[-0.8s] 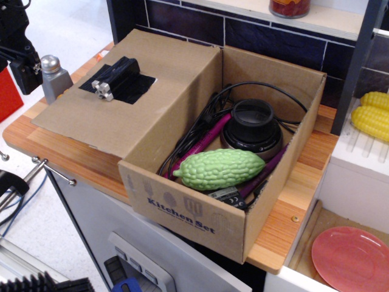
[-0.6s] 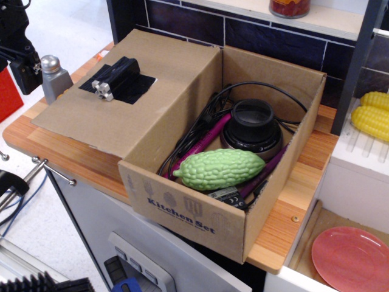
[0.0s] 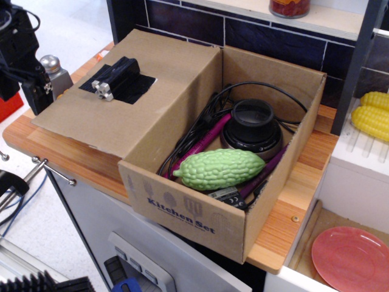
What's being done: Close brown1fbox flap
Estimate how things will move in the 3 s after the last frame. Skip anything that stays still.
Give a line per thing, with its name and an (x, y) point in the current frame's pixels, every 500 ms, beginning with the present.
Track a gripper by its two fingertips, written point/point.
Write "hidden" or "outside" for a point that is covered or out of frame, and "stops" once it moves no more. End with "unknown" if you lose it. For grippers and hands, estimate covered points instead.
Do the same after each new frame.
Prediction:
brown cardboard box flap: (126, 91) (126, 89) (124, 85) (121, 76) (126, 57) (168, 83) (211, 109)
black robot gripper: (40, 113)/(7, 99) (46, 108)/(17, 109) (46, 100)/(20, 111) (42, 78)/(15, 88) (66, 33)/(37, 46) (163, 60)/(120, 61) (261, 87)/(202, 77)

